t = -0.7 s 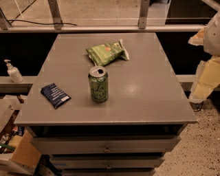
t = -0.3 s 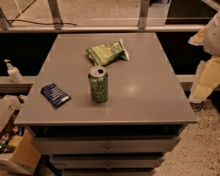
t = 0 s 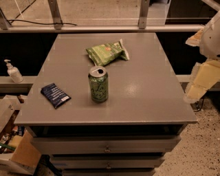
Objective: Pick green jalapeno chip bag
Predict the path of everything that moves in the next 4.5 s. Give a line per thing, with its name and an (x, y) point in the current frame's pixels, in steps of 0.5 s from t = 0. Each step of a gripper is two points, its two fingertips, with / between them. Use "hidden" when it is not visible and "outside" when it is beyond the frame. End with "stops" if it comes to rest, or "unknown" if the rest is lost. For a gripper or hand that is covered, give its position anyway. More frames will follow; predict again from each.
robot gripper: (188, 101)/(186, 42) (164, 97)/(171, 45) (144, 89)/(155, 43) (129, 80)/(141, 40) (121, 74)/(132, 41) (112, 69)/(123, 41) (110, 63)/(118, 43) (111, 57)/(116, 44) (112, 51)/(114, 46) (115, 46)/(117, 42)

